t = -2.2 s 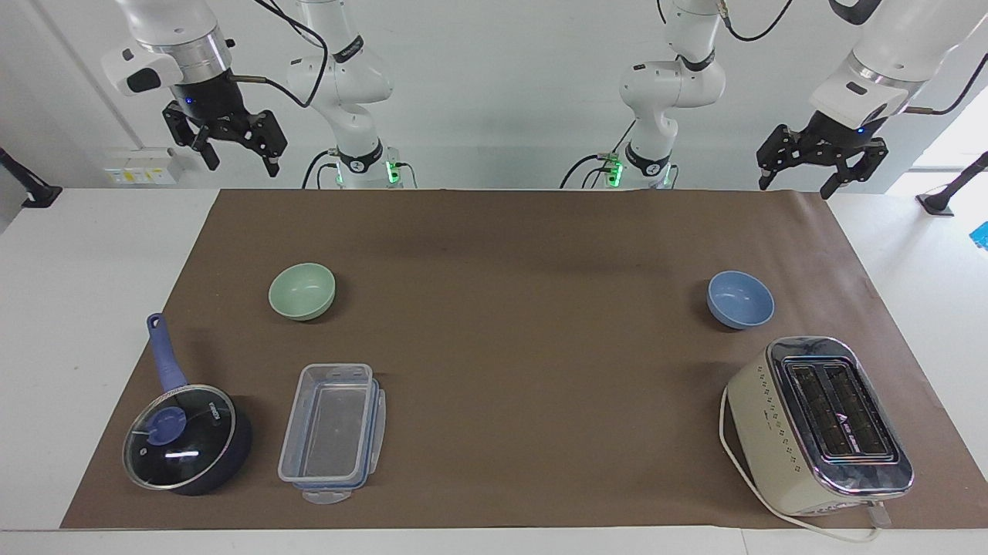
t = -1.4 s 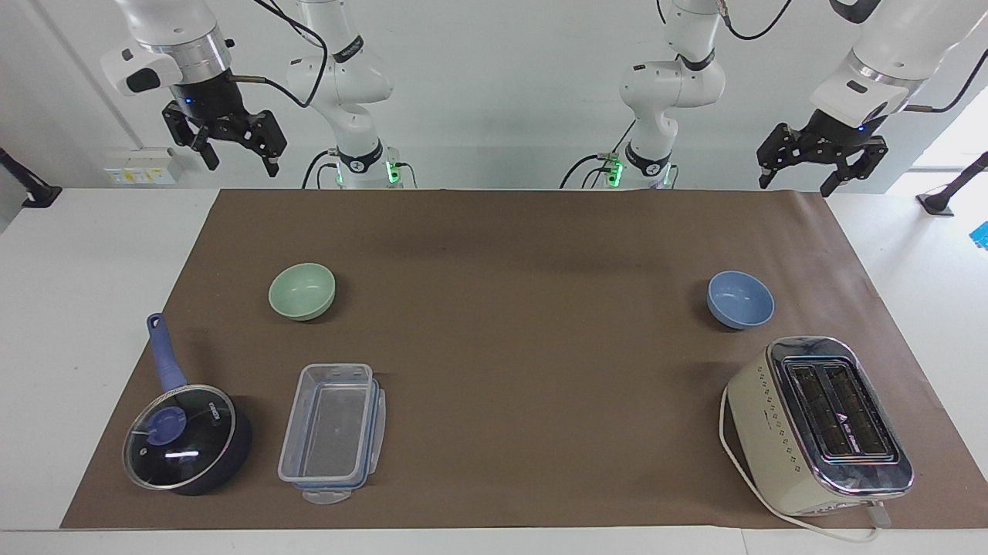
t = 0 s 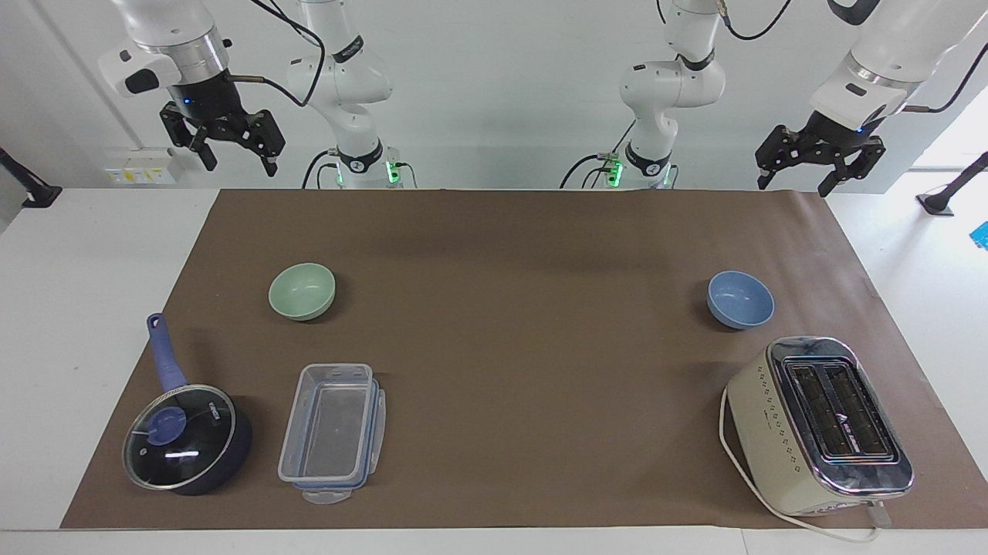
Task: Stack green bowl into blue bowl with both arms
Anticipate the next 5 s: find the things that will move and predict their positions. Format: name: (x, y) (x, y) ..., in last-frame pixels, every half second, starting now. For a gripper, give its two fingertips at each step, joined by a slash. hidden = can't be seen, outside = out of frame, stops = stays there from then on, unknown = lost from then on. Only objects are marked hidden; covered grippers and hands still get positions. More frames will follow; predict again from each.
blue bowl: (739, 299) (739, 299) (739, 299) (739, 299) (739, 299) (739, 299) (739, 297) (737, 292) (710, 274) (635, 276) (530, 275)
robot's left gripper: (765, 185)/(822, 191) (763, 184)/(819, 190) (762, 185)/(818, 190) (765, 194)/(819, 199) (788, 233)/(836, 236) (776, 269)/(816, 274) (758, 296)/(785, 299) (766, 298)/(767, 298) (736, 281)/(738, 281) (624, 275)/(626, 275) (553, 277)/(555, 277)
robot's right gripper: (214, 166)/(271, 172) (214, 166)/(271, 172) (214, 166)/(271, 172) (214, 167)/(271, 172) (214, 167)/(270, 173) (214, 168)/(270, 173) (214, 168)/(270, 173) (214, 167)/(270, 173) (211, 173)/(267, 180) (207, 204)/(260, 208) (222, 260)/(271, 261)

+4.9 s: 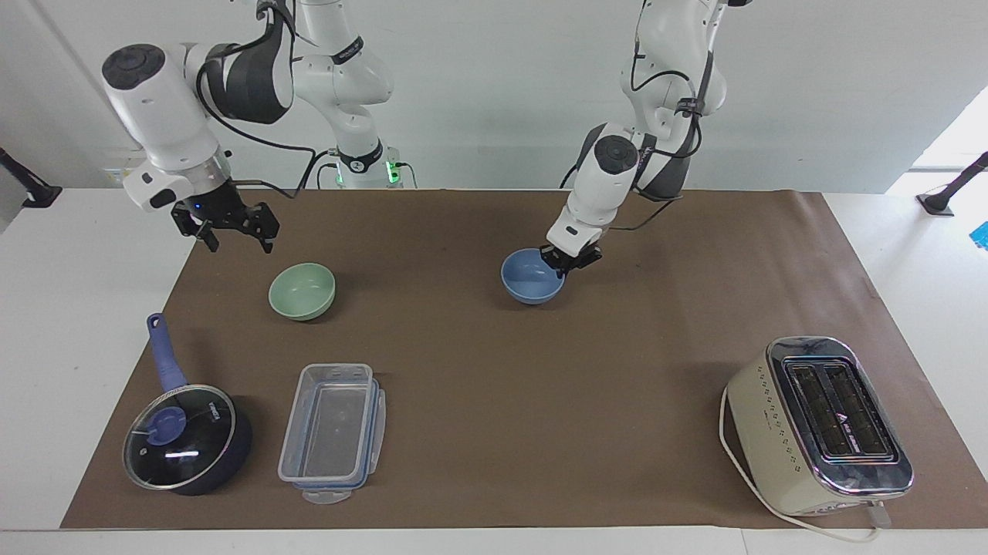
green bowl: (301, 290) (301, 290) (301, 290) (301, 292) (307, 295) (335, 277) (404, 264) (483, 259) (524, 256) stops
robot's left gripper: (559, 278)/(561, 277) (544, 272)/(550, 272) (535, 268)/(573, 268) (618, 263)/(664, 263) (718, 217)/(773, 218) (770, 204)/(826, 206) (768, 195)/(825, 200) stops
robot's right gripper: (217, 249)/(268, 251) (247, 296)/(292, 294) (251, 308)/(293, 304) (262, 310)/(287, 308) (273, 307)/(275, 307) (300, 289)/(303, 288) (363, 279)/(366, 278) (451, 270)/(453, 269) (499, 271)/(501, 270) stops

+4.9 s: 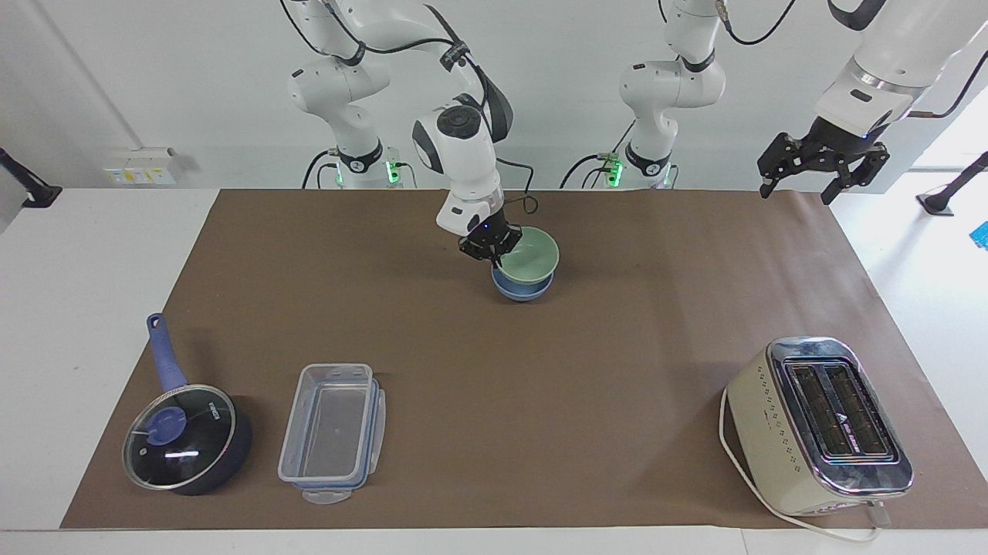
robot's right gripper: (496, 267)/(499, 266) (497, 273)/(500, 272) (497, 274)/(499, 273) (494, 275)/(501, 273) (479, 270)/(515, 262) (412, 261)/(461, 257) (363, 226)/(416, 226) (304, 194)/(360, 198) (226, 172)/(284, 179) (208, 166)/(263, 175) (210, 168)/(267, 172)

